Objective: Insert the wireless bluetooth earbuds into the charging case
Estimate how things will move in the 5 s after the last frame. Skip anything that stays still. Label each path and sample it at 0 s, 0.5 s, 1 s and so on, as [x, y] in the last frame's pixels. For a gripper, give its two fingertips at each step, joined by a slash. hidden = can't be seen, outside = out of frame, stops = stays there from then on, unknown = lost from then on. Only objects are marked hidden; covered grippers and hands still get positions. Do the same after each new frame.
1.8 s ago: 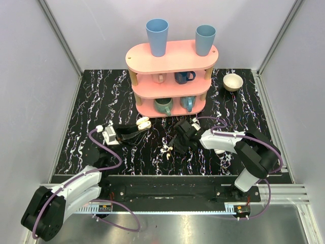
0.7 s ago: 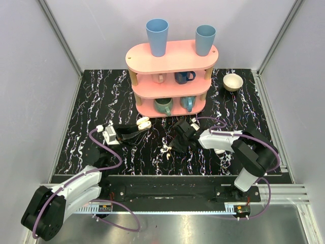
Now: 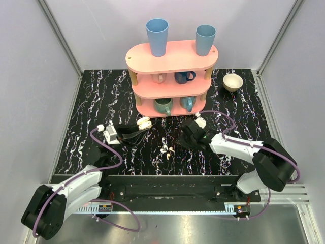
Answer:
right gripper: [177, 142]/[182, 147] [172, 143]/[177, 146] [170, 146]/[174, 148] [169, 148]/[173, 149] [170, 148]/[172, 149] [169, 149]/[172, 150] [169, 149]/[171, 150] [169, 149]/[171, 149] [170, 147]/[172, 148] [171, 141]/[173, 142] [172, 118]/[173, 120]

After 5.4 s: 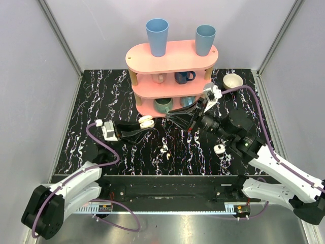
white earbud charging case: [146, 122] [147, 124] [148, 125] [149, 126] [150, 127] [151, 127] [150, 126] [149, 125] [149, 124] stops
left gripper: [145, 124]/[150, 129] [146, 125]/[151, 131] [147, 126]/[152, 132] [148, 126]/[154, 133] [149, 127]/[154, 134] [150, 127]/[154, 134] [149, 126]/[154, 133] [148, 125]/[153, 132] [148, 124]/[153, 131] stops
right gripper: [166, 115]/[166, 117] [158, 119]/[159, 121] [157, 121]/[157, 123] [154, 124]/[154, 126] [153, 125]/[154, 127] [153, 124]/[153, 126] [153, 124]/[153, 126] [152, 123]/[152, 125] [151, 122]/[151, 124] stops

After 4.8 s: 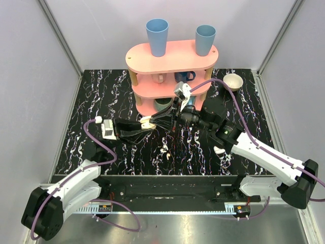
right gripper: [149, 120]/[150, 123] [149, 120]/[149, 122] [148, 120]/[149, 122] [150, 119]/[149, 123] [153, 117]/[150, 124] [158, 115]/[153, 123] [154, 116]/[150, 123] [149, 117]/[146, 123] [149, 118]/[146, 122] [151, 117]/[148, 124] [155, 115]/[151, 124]

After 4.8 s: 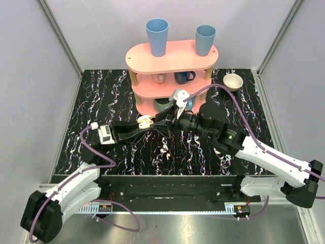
right gripper: [155, 116]/[151, 126] [155, 112]/[151, 120] [151, 115]/[146, 122] [151, 116]/[147, 122] [155, 115]/[150, 124] [157, 111]/[151, 121] [153, 112]/[148, 121] [151, 113]/[147, 120] [150, 113]/[146, 120] [151, 116]/[148, 121] [154, 117]/[151, 122]

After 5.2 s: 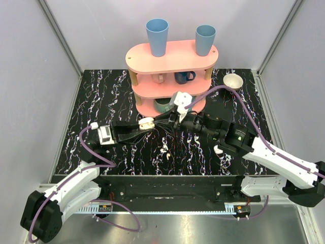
right gripper: [155, 117]/[153, 123] [153, 113]/[149, 119] [147, 114]/[144, 120] [149, 114]/[146, 119] [150, 109]/[147, 115] [149, 110]/[145, 115] [148, 116]/[144, 121] [157, 110]/[152, 120] [155, 115]/[150, 122] [155, 115]/[151, 123] [160, 115]/[155, 124]

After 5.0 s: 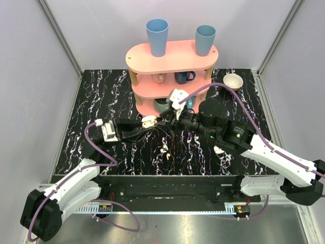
white earbud charging case: [149, 121] [149, 120] [149, 120] [149, 120] [140, 114] [135, 109] stops
white wireless earbud: [152, 123] [152, 122] [152, 122] [151, 122] [143, 115] [138, 111] stops
left gripper: [148, 123]/[153, 128] [148, 122]/[153, 127] [148, 122]/[153, 127] [147, 122]/[153, 127] [140, 116]/[145, 120] [135, 112]/[140, 115] stops
right gripper: [160, 115]/[155, 124] [154, 118]/[150, 125] [154, 117]/[150, 126] [173, 104]/[166, 114] [169, 121]/[175, 132] [167, 146]/[173, 150] [167, 152]/[172, 155] [165, 151]/[171, 155] [165, 152]/[171, 156] [164, 153]/[171, 156] [164, 155]/[170, 157]

